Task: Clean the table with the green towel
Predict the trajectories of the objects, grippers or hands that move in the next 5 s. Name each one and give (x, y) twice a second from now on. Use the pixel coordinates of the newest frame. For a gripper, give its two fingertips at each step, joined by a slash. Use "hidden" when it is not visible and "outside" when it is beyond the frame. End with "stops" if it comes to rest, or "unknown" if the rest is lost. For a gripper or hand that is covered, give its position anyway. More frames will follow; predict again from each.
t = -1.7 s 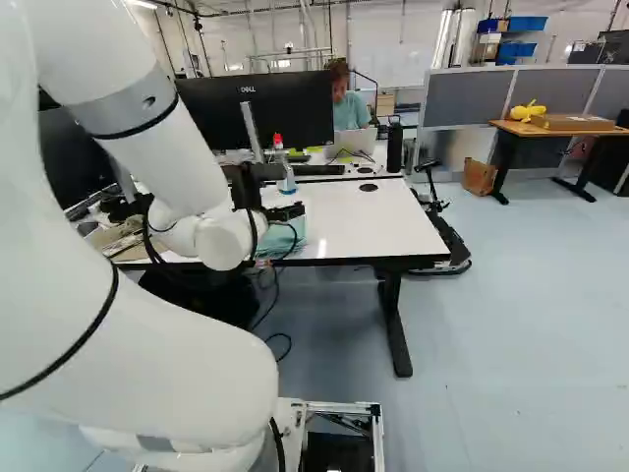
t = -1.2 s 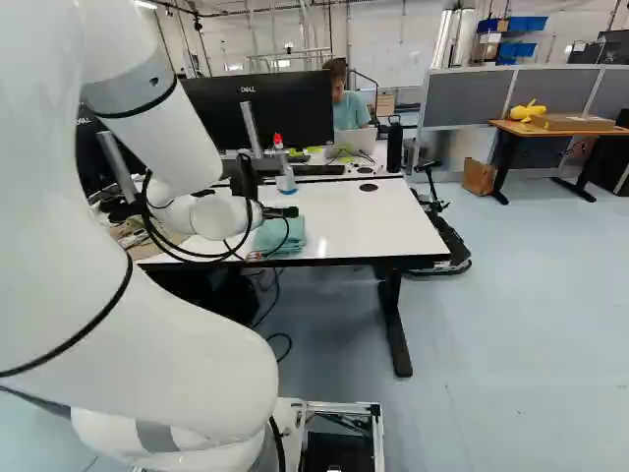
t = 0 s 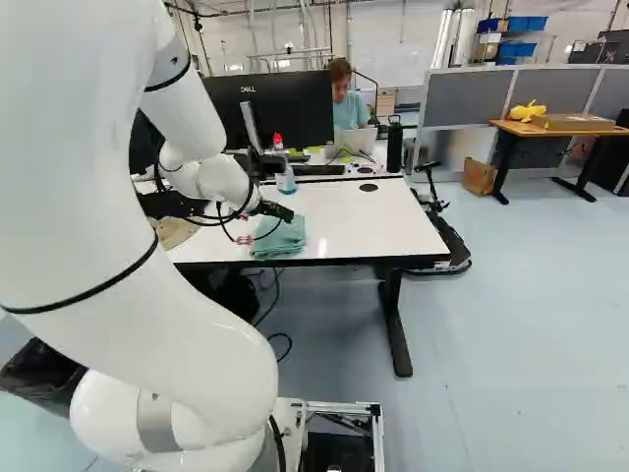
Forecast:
green towel: (279, 236) (279, 236) (278, 237) (279, 236) (280, 232) (280, 221) (278, 216) (279, 218) stops
black robot gripper: (243, 215)/(292, 218) (259, 220)/(292, 221) (275, 224)/(292, 225) (277, 223)/(287, 223) (277, 218)/(282, 218) (277, 205)/(283, 205) (275, 202)/(281, 202) (276, 207)/(282, 207) (276, 209)/(282, 209) stops

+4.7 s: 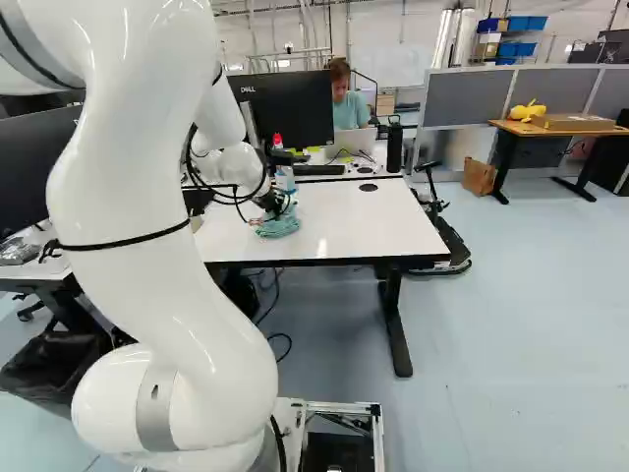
green towel: (278, 222) (281, 221) (285, 215) (282, 209) (274, 211) (271, 218) (274, 221) (281, 218) (285, 213) (283, 212) (277, 216)
black robot gripper: (275, 213)/(281, 213) (280, 211)/(286, 211) (284, 206)/(290, 206) (279, 202)/(285, 202) (267, 205)/(273, 205) (262, 209)/(268, 209) (270, 213)/(276, 213) (281, 209)/(287, 209) (285, 205)/(291, 205) (280, 205)/(286, 205) (272, 208)/(278, 208)

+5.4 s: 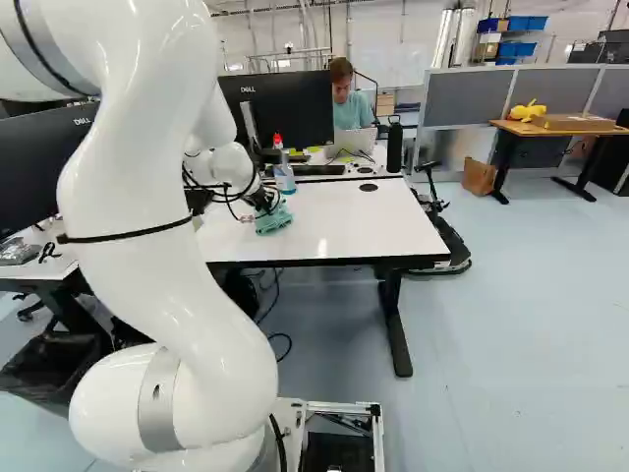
green towel: (273, 218) (277, 221) (275, 223) (271, 227) (268, 231) (266, 225) (269, 216) (273, 208) (273, 202) (272, 204) (272, 207)
black robot gripper: (265, 210)/(271, 210) (271, 214)/(277, 214) (271, 212)/(277, 212) (266, 212)/(271, 212) (261, 215)/(267, 215) (261, 209)/(267, 209) (265, 200)/(271, 200) (268, 193)/(274, 193) (268, 188)/(274, 188) (268, 192)/(274, 192) (269, 199)/(274, 199)

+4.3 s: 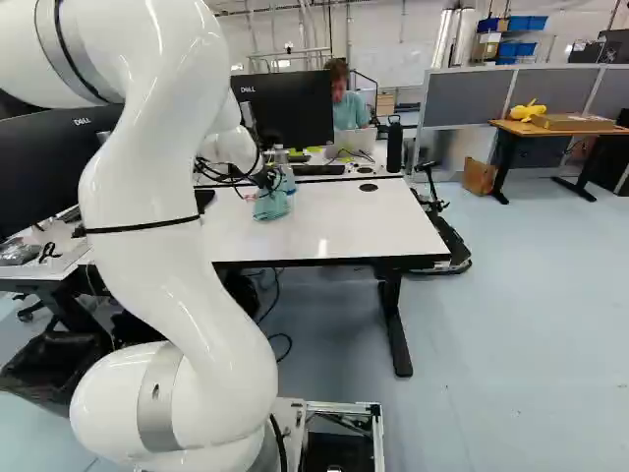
green towel: (272, 202) (272, 206) (273, 208) (273, 208) (270, 213) (271, 217) (277, 216) (279, 213) (275, 213) stops
black robot gripper: (267, 189)/(273, 189) (268, 198)/(274, 198) (269, 200)/(275, 200) (269, 202)/(275, 202) (265, 206)/(271, 206) (267, 209)/(273, 209) (278, 207)/(284, 207) (280, 205)/(286, 205) (271, 205)/(277, 205) (262, 205)/(268, 205) (269, 207)/(275, 207)

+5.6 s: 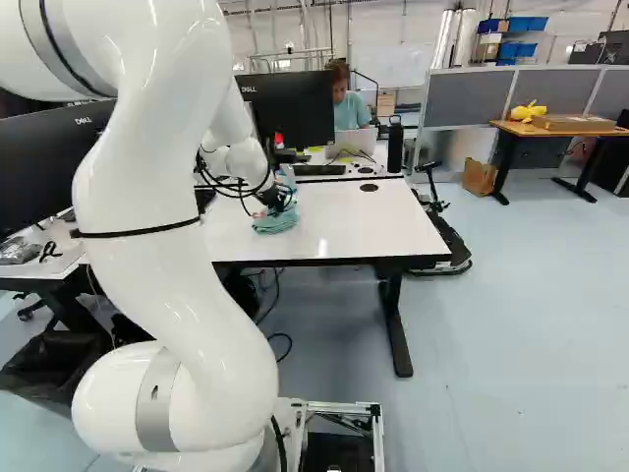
green towel: (276, 219) (284, 214) (284, 208) (279, 211) (277, 217) (278, 221) (275, 219) (268, 223) (265, 225) (263, 224) (260, 226)
black robot gripper: (277, 209)/(283, 209) (286, 205)/(292, 205) (282, 201)/(288, 201) (274, 204)/(280, 204) (271, 210)/(277, 210) (273, 211)/(279, 211) (270, 206)/(276, 206) (263, 207)/(269, 207) (259, 209)/(265, 209) stops

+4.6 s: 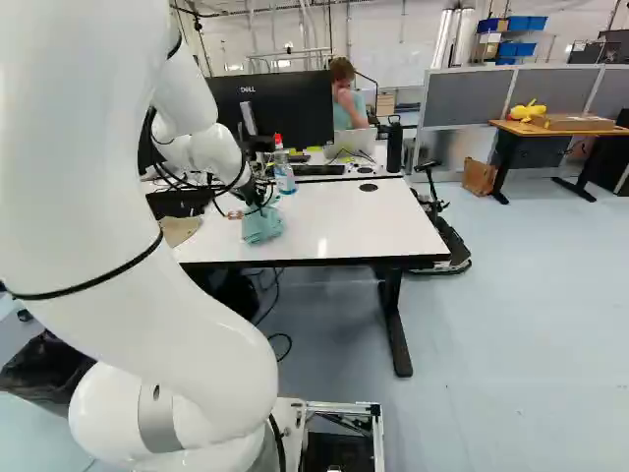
green towel: (262, 223) (259, 226) (267, 230) (278, 230) (284, 234) stops
black robot gripper: (257, 206)/(262, 206) (255, 209)/(260, 209) (263, 212)/(269, 212) (274, 212)/(281, 212) (260, 207)/(294, 209) (255, 206)/(300, 209) (251, 206)/(298, 209) (248, 206)/(295, 208) (250, 208)/(298, 209) (253, 211)/(303, 212) (255, 212)/(307, 213)

